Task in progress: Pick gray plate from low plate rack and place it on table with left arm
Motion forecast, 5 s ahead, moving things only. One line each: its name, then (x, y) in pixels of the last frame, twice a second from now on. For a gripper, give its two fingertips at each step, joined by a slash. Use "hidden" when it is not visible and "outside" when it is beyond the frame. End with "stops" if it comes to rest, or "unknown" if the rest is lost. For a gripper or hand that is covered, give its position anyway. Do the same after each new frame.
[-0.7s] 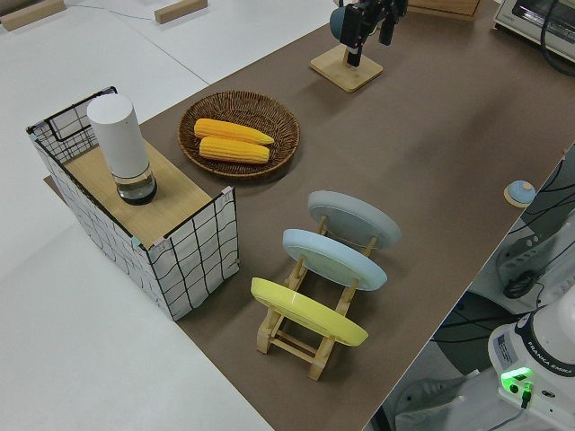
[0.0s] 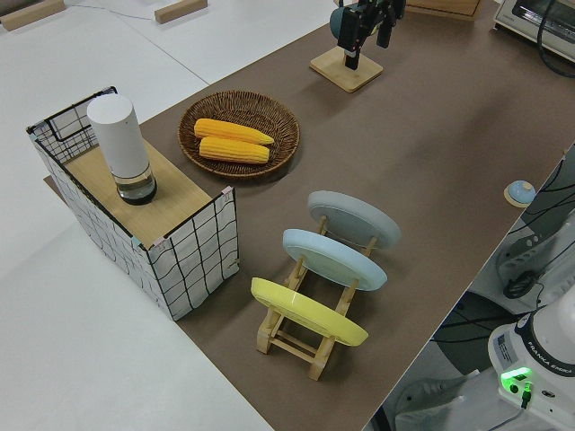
gray plate: (354, 220) (354, 220) (354, 220) (354, 220) (354, 220) (354, 220) (354, 220) (356, 217) (360, 210) (375, 181) (386, 165)
black robot gripper: (351, 67)/(382, 46) (361, 82)/(391, 60) (363, 105)/(392, 81) (355, 139)/(382, 113) (348, 170)/(372, 144) (343, 198)/(363, 173) (337, 225)/(354, 201) (342, 218)/(353, 203) (349, 207)/(353, 201) (363, 176)/(367, 170) (374, 161)/(378, 155)

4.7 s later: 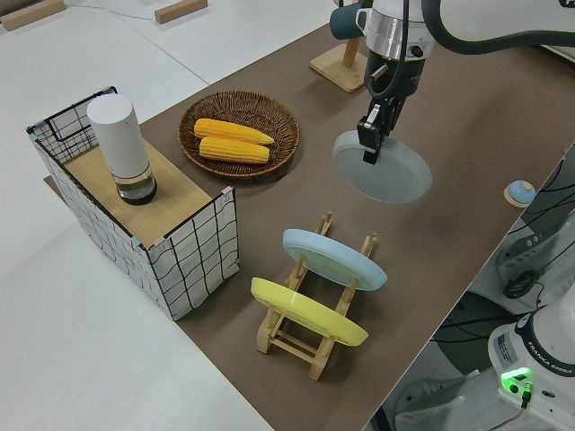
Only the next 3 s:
gray plate: (382, 167) (389, 163) (397, 158) (402, 157) (401, 167) (399, 178) (399, 181)
black robot gripper: (369, 162)/(374, 155) (379, 160)/(382, 154) (388, 159)/(391, 153) (393, 159)/(398, 151) (381, 164)/(398, 147) (370, 170)/(397, 143) (367, 135)/(397, 108)

